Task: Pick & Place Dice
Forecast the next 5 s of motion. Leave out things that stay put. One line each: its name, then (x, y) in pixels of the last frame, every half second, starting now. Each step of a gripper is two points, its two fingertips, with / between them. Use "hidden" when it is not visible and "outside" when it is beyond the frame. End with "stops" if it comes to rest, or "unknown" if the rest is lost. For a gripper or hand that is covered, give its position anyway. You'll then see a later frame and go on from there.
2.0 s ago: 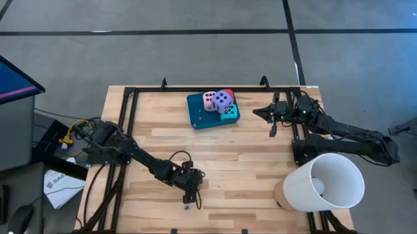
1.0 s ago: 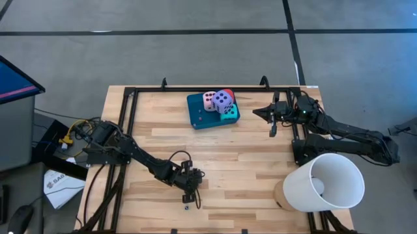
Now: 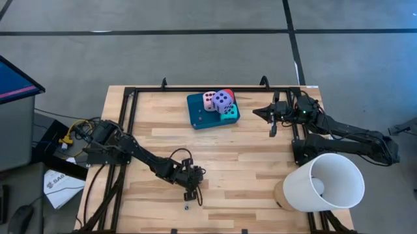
robot's left gripper: (199, 181)/(199, 183) (203, 179)/(203, 181) (206, 163)/(207, 165) (206, 134)/(207, 135) (200, 114)/(202, 115) (193, 108)/(195, 109) (196, 107)/(197, 108) (195, 111)/(197, 112) (194, 110)/(198, 112) (201, 111)/(204, 113) (208, 125)/(210, 128)

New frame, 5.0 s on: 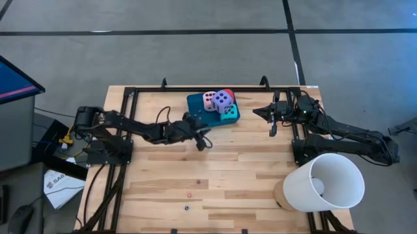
robot's left gripper: (209, 125)/(211, 129) (209, 147)/(210, 151) (207, 158)/(208, 161) (207, 167)/(207, 168) (204, 175)/(204, 175) (201, 179)/(201, 179) (202, 181)/(204, 184) (201, 178)/(205, 187) (199, 176)/(204, 185) (199, 178)/(204, 186) (197, 179)/(201, 187)

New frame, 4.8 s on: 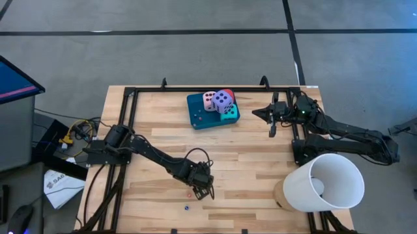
robot's left gripper: (196, 179)/(201, 186) (197, 179)/(201, 187) (197, 181)/(198, 183) (198, 182)/(199, 184) (198, 182)/(199, 183) (201, 168)/(202, 170) (203, 135)/(205, 136) (204, 113)/(205, 115) (199, 114)/(201, 115) (198, 110)/(200, 111) (198, 110)/(201, 112)

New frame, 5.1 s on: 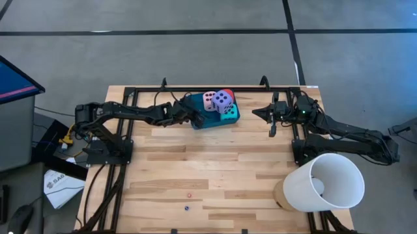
robot's left gripper: (198, 110)/(201, 112) (204, 122)/(204, 122) (203, 153)/(203, 153) (194, 168)/(194, 168) (192, 178)/(192, 178) (182, 189)/(182, 189) (189, 191)/(189, 191) (189, 204)/(189, 204) (189, 201)/(189, 201) (185, 197)/(190, 201) (185, 195)/(192, 198)

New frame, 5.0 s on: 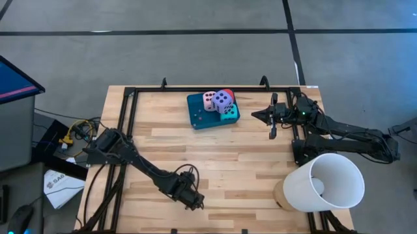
robot's left gripper: (185, 195)/(192, 198) (186, 195)/(192, 198) (186, 195)/(192, 198) (186, 195)/(192, 198) (186, 196)/(191, 198) (188, 197)/(190, 198) (188, 196)/(189, 197) (195, 178)/(197, 179) (203, 137)/(204, 139) (204, 118)/(206, 119) (198, 114)/(200, 115)

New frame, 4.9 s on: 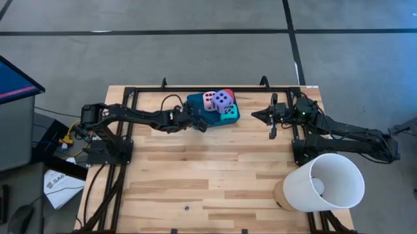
robot's left gripper: (199, 114)/(201, 115) (197, 113)/(200, 115) (198, 114)/(202, 116) (202, 118)/(203, 119) (200, 139)/(200, 139) (209, 163)/(209, 163) (214, 170)/(214, 170) (210, 171)/(210, 171) (212, 171)/(212, 171) (218, 185)/(218, 185) (198, 195)/(198, 195)

